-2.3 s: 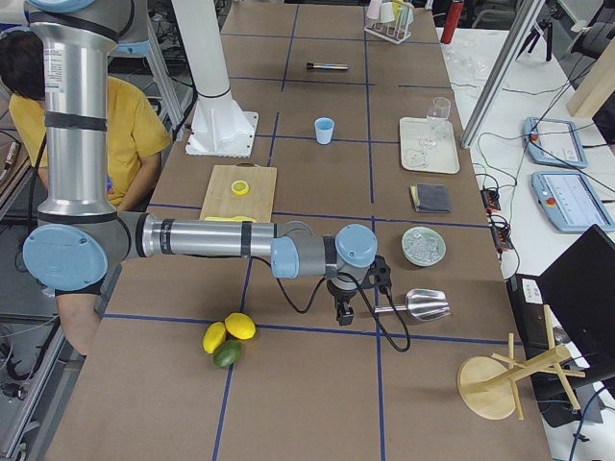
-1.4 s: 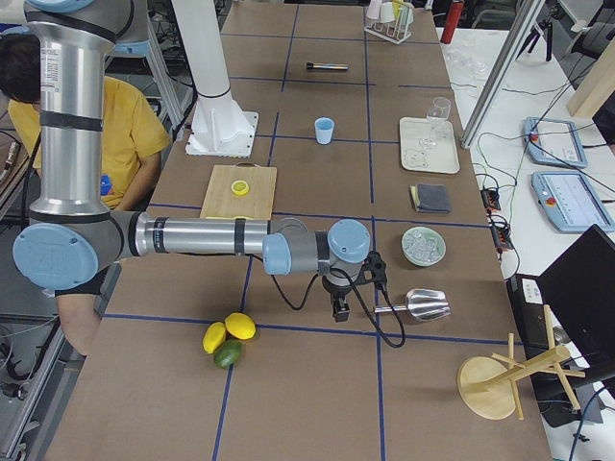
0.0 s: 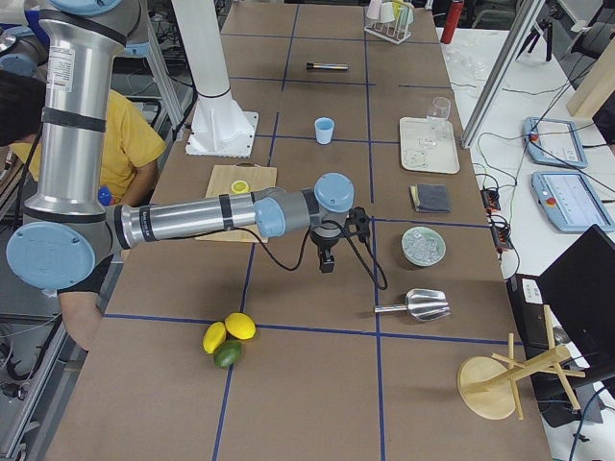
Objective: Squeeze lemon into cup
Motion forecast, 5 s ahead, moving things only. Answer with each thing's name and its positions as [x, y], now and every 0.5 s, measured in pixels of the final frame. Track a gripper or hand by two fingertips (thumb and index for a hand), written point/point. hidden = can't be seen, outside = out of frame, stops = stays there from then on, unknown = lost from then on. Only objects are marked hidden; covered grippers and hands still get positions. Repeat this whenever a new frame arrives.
hand on the left: outside outside outside outside outside outside outside [99, 233]/[97, 244] [94, 232]/[93, 242] [87, 231]/[88, 240] [81, 226]/[83, 234]
robot's right gripper: [318, 238]/[324, 267] [302, 212]/[303, 237] [274, 181]/[270, 203] [248, 169]/[243, 189] [241, 174]/[235, 192] [242, 176]/[236, 194] [243, 179]/[237, 197] [243, 180]/[238, 195] stops

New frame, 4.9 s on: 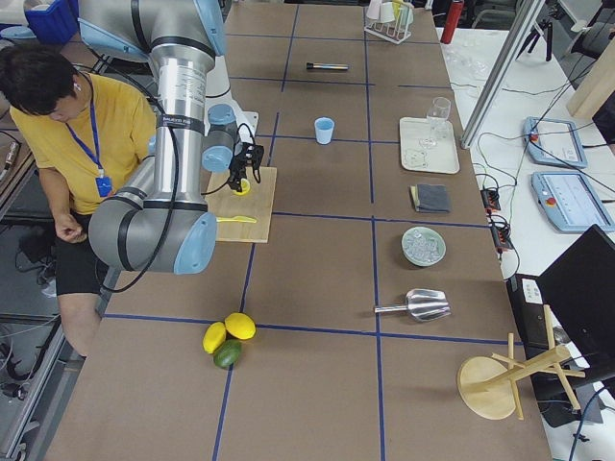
yellow lemon slice: [243, 183] [247, 178] [255, 168] [276, 146] [297, 124] [314, 117] hidden hidden hidden hidden hidden
hand on the left: [81, 230]/[83, 237] [82, 207]/[87, 215] [83, 190]/[90, 197] [82, 184]/[90, 191] [81, 180]/[91, 186] [89, 196]/[96, 205] [92, 203]/[99, 213] stops
robot's left gripper: outside outside outside outside outside outside outside outside outside outside/[332, 0] [334, 22]/[329, 27]
robot's right gripper: [244, 180]/[240, 192] [244, 176]/[240, 188] [254, 165]/[250, 177] [272, 143]/[268, 155] [298, 120]/[293, 131] [316, 110]/[310, 120] [326, 114]/[320, 124] [328, 115]/[322, 126] [328, 113]/[321, 126] [327, 115]/[319, 132] [327, 134]/[322, 153]

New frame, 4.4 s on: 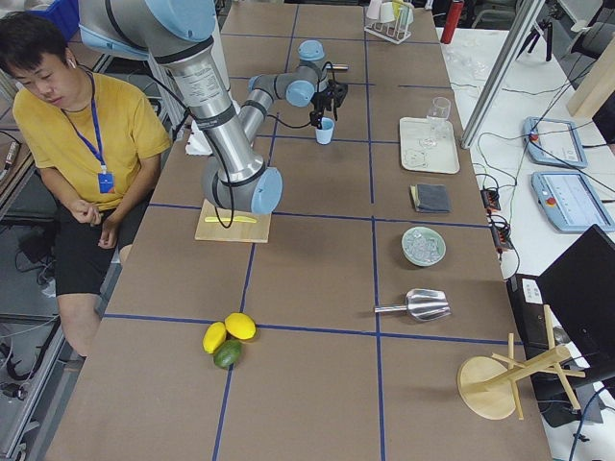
metal muddler with black tip: [328, 66] [328, 66] [328, 66] [328, 66] [328, 66] [328, 67] [328, 67] [335, 60] [341, 53] [346, 45] [347, 44]
hand on the left: [95, 206]/[101, 214] [96, 205]/[102, 213] [96, 204]/[102, 212] [97, 203]/[103, 210] [92, 185]/[99, 192] [87, 186]/[95, 193] [83, 194]/[92, 200] [89, 206]/[95, 216] [94, 218]/[99, 232] [94, 226]/[98, 240] [92, 227]/[95, 238]
robot's left gripper: outside [335, 18]/[329, 22] [335, 32]/[333, 39] [332, 53]/[334, 60] [330, 63]/[331, 70] [330, 66]/[330, 73] [330, 68]/[330, 72] [335, 66]/[335, 69] [343, 56]/[342, 58] [353, 42]/[352, 43] [354, 37]/[352, 38]
robot's right gripper: [328, 112]/[319, 129] [326, 127]/[320, 146] [331, 153]/[327, 174] [334, 173]/[332, 195] [331, 178]/[330, 200] stops

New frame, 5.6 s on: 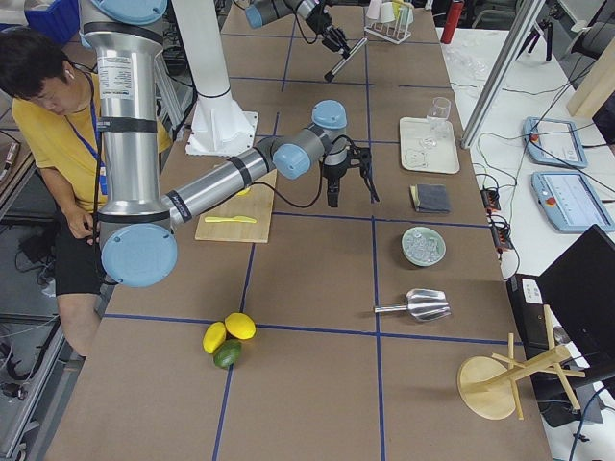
metal muddler with black tip: [346, 59] [346, 77] [344, 93] [338, 107] [333, 114] [332, 111] [331, 108] [340, 93] [350, 77] [344, 68] [338, 60]
hand on the left: [92, 221]/[96, 233] outside outside outside outside outside [77, 122]/[80, 115] [70, 118]/[67, 113] [62, 114]/[54, 109] [62, 114]/[53, 105] [61, 113]/[53, 101]
robot's left gripper: [352, 57]/[350, 60] [354, 73]/[352, 77] [347, 90]/[345, 94] [342, 102]/[340, 106] [338, 111]/[336, 115] [337, 112]/[335, 116] [337, 104]/[334, 108] [345, 82]/[342, 85] [357, 75]/[354, 78] [354, 61]/[353, 64] [340, 58]/[340, 61]
robot's right gripper: [336, 185]/[334, 208] [335, 192]/[333, 216] [335, 193]/[333, 218] [335, 194]/[333, 218] [335, 193]/[333, 218] [335, 193]/[333, 218] [335, 192]/[333, 217] [336, 192]/[334, 217] [336, 193]/[335, 218] [337, 199]/[335, 224] [338, 202]/[337, 228]

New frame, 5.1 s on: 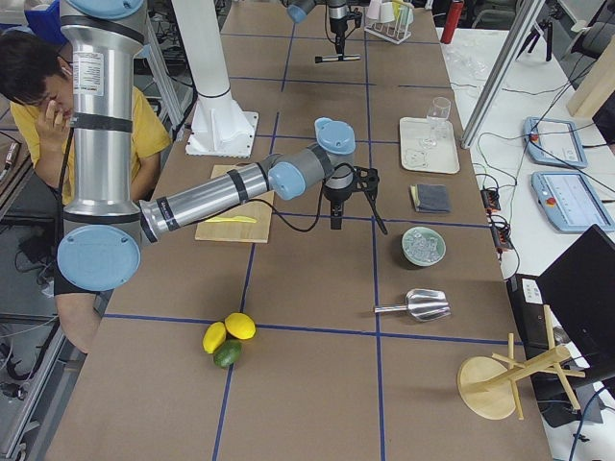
robot's left gripper: [339, 58]/[338, 61] [334, 60]/[334, 64] [334, 61]/[334, 65] [335, 63]/[334, 67] [334, 64]/[333, 68] [333, 65]/[333, 69] [334, 62]/[333, 69] [344, 41]/[342, 52] [350, 3]/[344, 12] outside outside
robot's right gripper: [339, 202]/[337, 228] [338, 201]/[336, 227] [338, 199]/[337, 225] [338, 197]/[337, 223] [338, 197]/[337, 223] [338, 197]/[337, 223] [338, 197]/[337, 223] [340, 206]/[338, 233] [343, 236]/[342, 265] [338, 261]/[339, 292] [337, 264]/[338, 296]

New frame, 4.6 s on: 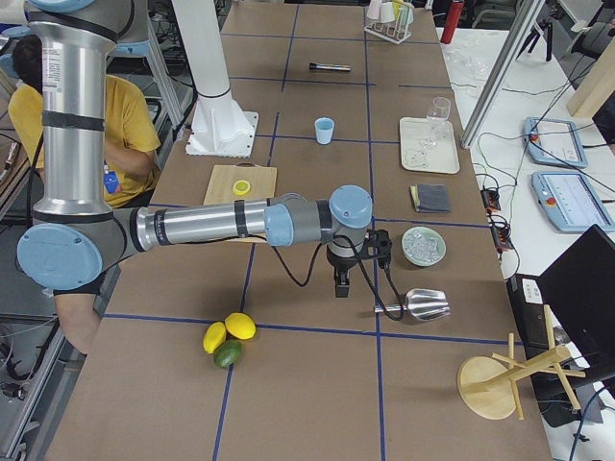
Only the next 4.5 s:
robot's right gripper: [337, 263]/[339, 294] [336, 267]/[336, 299] [329, 275]/[329, 307] [333, 276]/[334, 308] [332, 275]/[333, 307] [332, 274]/[334, 306] stops

